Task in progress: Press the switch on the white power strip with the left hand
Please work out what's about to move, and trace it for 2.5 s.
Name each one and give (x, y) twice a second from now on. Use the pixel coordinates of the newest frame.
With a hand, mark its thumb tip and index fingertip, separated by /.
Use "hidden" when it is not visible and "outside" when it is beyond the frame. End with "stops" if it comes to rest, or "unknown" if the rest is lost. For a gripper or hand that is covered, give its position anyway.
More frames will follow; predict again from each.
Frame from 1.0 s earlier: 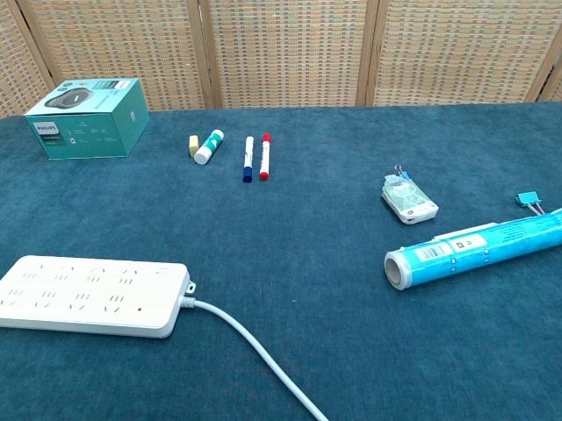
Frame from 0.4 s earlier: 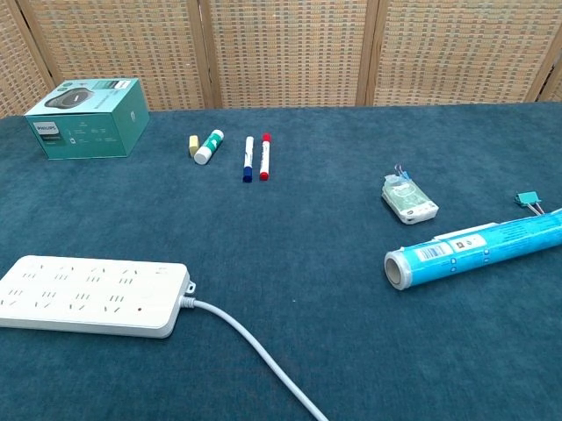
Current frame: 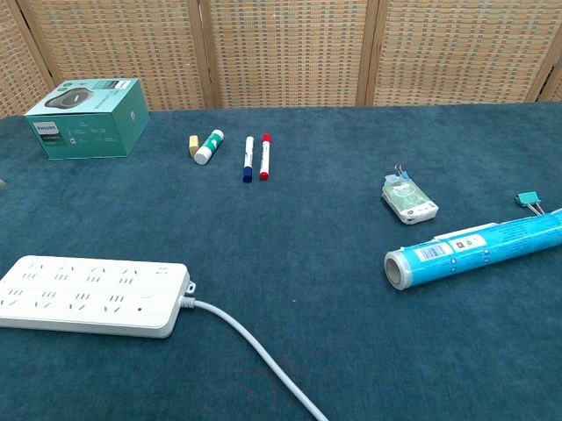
left robot hand: (0, 210)/(5, 186) (44, 269)/(91, 252) (72, 297)/(132, 288) (87, 302)/(143, 295) (54, 240)/(119, 232) outside

